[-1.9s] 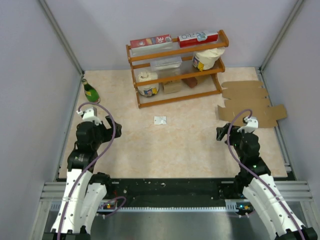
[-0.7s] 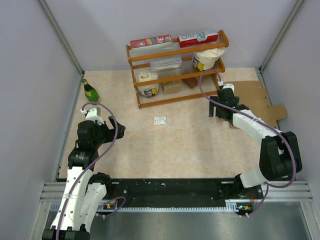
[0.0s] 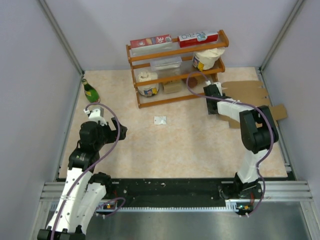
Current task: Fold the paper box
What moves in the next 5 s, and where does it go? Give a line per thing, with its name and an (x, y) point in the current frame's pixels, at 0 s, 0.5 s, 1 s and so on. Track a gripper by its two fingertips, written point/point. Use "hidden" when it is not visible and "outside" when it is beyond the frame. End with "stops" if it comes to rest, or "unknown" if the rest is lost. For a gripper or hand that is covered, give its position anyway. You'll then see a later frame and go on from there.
flat brown cardboard box blank: (249, 104) (249, 104) (252, 120) (229, 124) (205, 127) (202, 128) (202, 128) (202, 128) (202, 128) (202, 128) (202, 139)
robot's left gripper: (110, 131)/(126, 128) (110, 131)/(125, 128) (110, 131)/(126, 128) (111, 131)/(127, 128) (111, 131)/(127, 128) (115, 131)/(130, 128) (136, 128)/(151, 129) (155, 131)/(168, 133) (169, 130)/(178, 132) (172, 134)/(174, 134) (174, 128)/(174, 128)
robot's right gripper: (215, 111)/(223, 110) (220, 111)/(221, 111) (225, 119)/(225, 119) (200, 131)/(200, 131) (178, 131)/(179, 131) (178, 128)/(189, 128) (204, 137)/(214, 141) (212, 135)/(221, 141) (216, 132)/(225, 139) (217, 131)/(226, 137) (219, 129)/(228, 135)

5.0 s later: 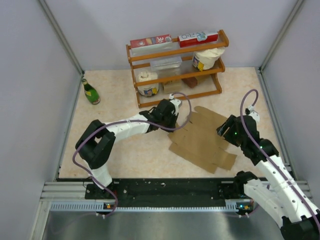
flat brown cardboard box blank: (202, 139) (197, 126) (195, 140) (200, 149) (202, 151) stops
robot's left gripper: (174, 128)/(174, 128) (177, 110)/(177, 110) (180, 114)/(180, 114) (193, 120)/(193, 121) (183, 103)/(189, 114) (156, 115)/(169, 124) (144, 124)/(159, 131) (140, 126)/(154, 134) (137, 127)/(151, 136) stops
robot's right gripper: (218, 129)/(228, 135) (221, 127)/(231, 132) (223, 127)/(234, 132) (224, 128)/(235, 133) (219, 127)/(234, 130) (196, 115)/(206, 110) (190, 114)/(198, 104) (192, 115)/(198, 104) (196, 112)/(202, 102) (194, 115)/(198, 106) (189, 118)/(192, 109)

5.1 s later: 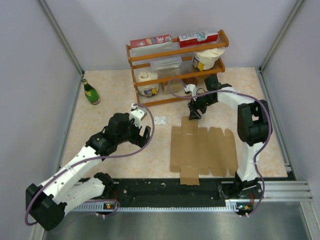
flat brown cardboard box blank: (202, 151) (202, 151) (202, 151) (195, 151) (195, 148) (197, 149) (194, 141) (195, 139) (194, 139) (191, 144) (192, 144)
robot's right gripper: (189, 119)/(191, 111) (189, 120)/(191, 114) (188, 121)/(189, 118) (188, 122)/(188, 122) (194, 115)/(194, 115) (205, 117)/(205, 117) (213, 115)/(213, 115) (224, 115)/(225, 115) (222, 119)/(222, 119) (222, 125)/(222, 125) (217, 124)/(224, 126)

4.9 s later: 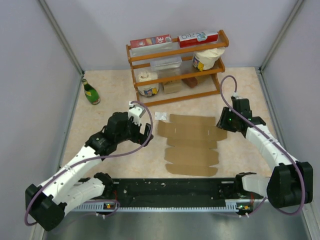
robot's left gripper: (138, 128)/(152, 136) (130, 119)/(147, 122) (122, 120)/(138, 119) (131, 120)/(147, 120) (140, 124)/(155, 126) (152, 133)/(166, 138) (158, 140)/(172, 145) (170, 144)/(182, 149) (173, 149)/(182, 153) (175, 151)/(181, 154) (175, 153)/(181, 155)
robot's right gripper: (218, 125)/(224, 127) (215, 115)/(229, 118) (214, 112)/(228, 115) (211, 115)/(225, 118) (209, 114)/(222, 115) (203, 105)/(213, 105) (208, 112)/(218, 112) (207, 116)/(216, 116) (205, 117)/(213, 117) (202, 118)/(210, 118) (199, 119)/(205, 119)

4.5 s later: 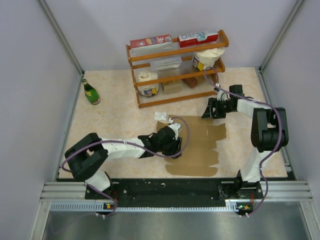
flat brown cardboard box blank: (191, 145) (190, 145) (190, 146) (190, 146) (190, 146) (190, 146) (191, 146) (191, 146) (191, 146) (188, 146) (184, 146)
robot's right gripper: (202, 118)/(209, 118) (199, 120)/(204, 120) (197, 118)/(202, 118) (193, 119)/(198, 118) (192, 122)/(195, 120) (189, 126)/(191, 124) (187, 120)/(189, 117) (187, 122)/(189, 119) stops

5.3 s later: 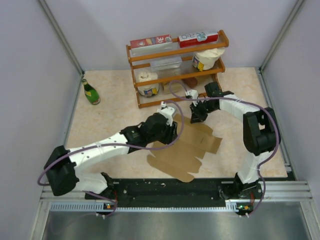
flat brown cardboard box blank: (183, 146) (182, 144) (180, 142) (176, 140) (174, 140) (174, 143) (174, 147) (175, 149) stops
robot's left gripper: (171, 134)/(177, 137) (151, 119)/(158, 120) (145, 117)/(156, 119) (144, 118)/(155, 120) (141, 118)/(152, 120) (143, 114)/(153, 116) (159, 108)/(168, 114) (166, 108)/(171, 116) (168, 111)/(172, 118) (171, 114)/(174, 120) (173, 117)/(176, 120)
robot's right gripper: (190, 123)/(190, 122) (189, 128)/(189, 128) (195, 125)/(195, 125) (194, 126)/(195, 126) (190, 125)/(190, 125) (188, 129)/(188, 129) (190, 129)/(190, 129) (190, 132)/(190, 132) stops

